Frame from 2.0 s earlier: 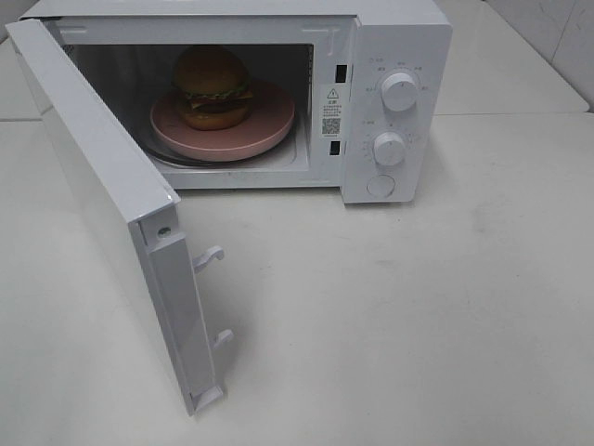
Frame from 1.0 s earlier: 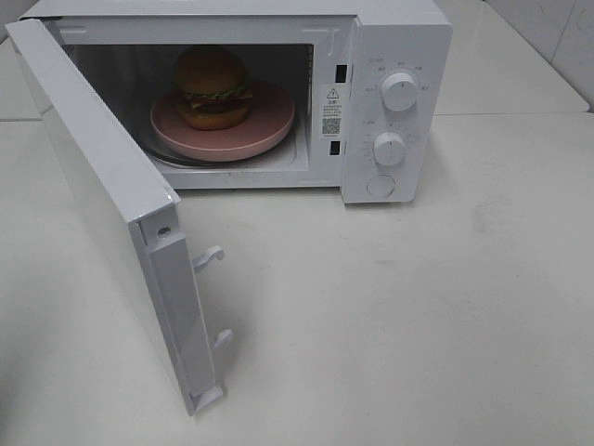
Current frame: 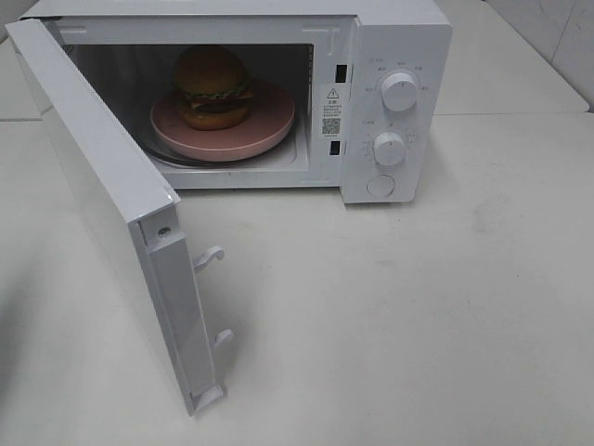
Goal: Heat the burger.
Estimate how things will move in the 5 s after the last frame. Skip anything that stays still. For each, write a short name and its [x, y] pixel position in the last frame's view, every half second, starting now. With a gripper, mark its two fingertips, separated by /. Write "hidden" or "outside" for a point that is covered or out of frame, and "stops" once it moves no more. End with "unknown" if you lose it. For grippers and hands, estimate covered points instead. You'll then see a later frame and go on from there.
white microwave door: [113, 199] [113, 199] [117, 198] [159, 173] [186, 151] [196, 131] [198, 120] [199, 115] stops
left gripper: outside [7, 155]/[10, 164] [71, 161]/[75, 169] [142, 150]/[146, 158] [197, 132]/[203, 138] [226, 103]/[235, 106] [238, 86]/[248, 89] [245, 84]/[255, 86] [262, 105]/[269, 109] [288, 170]/[284, 179] [199, 211]/[193, 222]

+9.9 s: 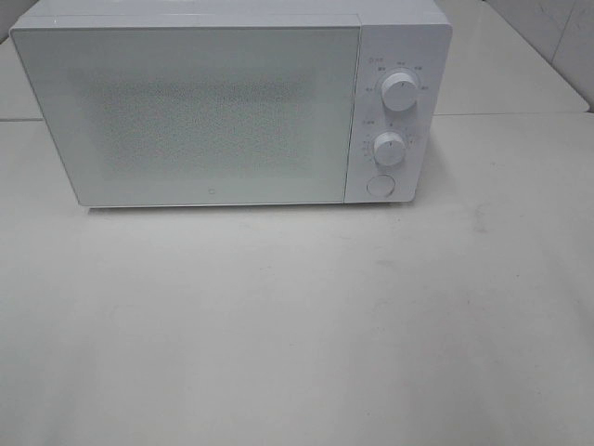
right gripper: outside [566, 90]/[592, 80] [534, 86]/[579, 78] [495, 108]/[546, 111] [455, 152]/[512, 161] [427, 161]/[485, 168] [403, 159]/[459, 163] [380, 156]/[435, 158] [366, 145]/[420, 147] [363, 144]/[416, 145] [355, 148]/[408, 149]

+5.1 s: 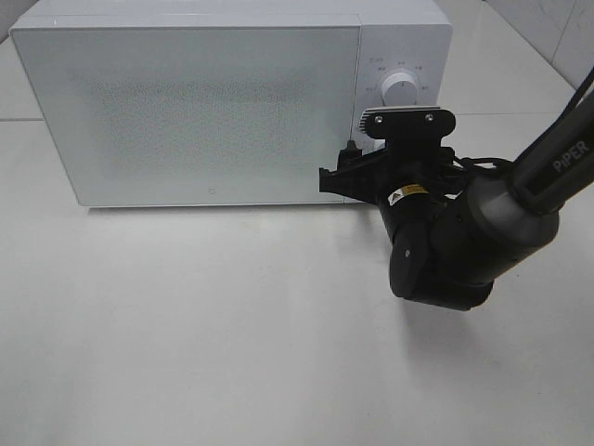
right gripper: [353, 149]/[407, 150] [353, 149]/[407, 150] [354, 147]/[408, 148] [356, 150]/[410, 151] [358, 153]/[412, 154] [364, 150]/[414, 151] [369, 149]/[411, 150] [373, 149]/[406, 150] [375, 147]/[405, 151] [376, 141]/[403, 156] [380, 137]/[400, 161]

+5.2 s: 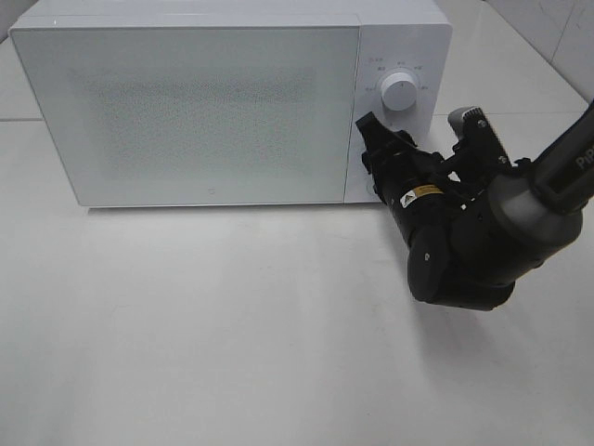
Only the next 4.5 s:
right gripper: [382, 136]/[398, 163] [389, 133]/[391, 164] [393, 133]/[386, 164] [395, 133]/[384, 164] [396, 133]/[382, 164] [395, 130]/[381, 169] [394, 124]/[378, 178] [385, 120]/[377, 183] [370, 153]/[400, 210] [336, 242]/[362, 224]

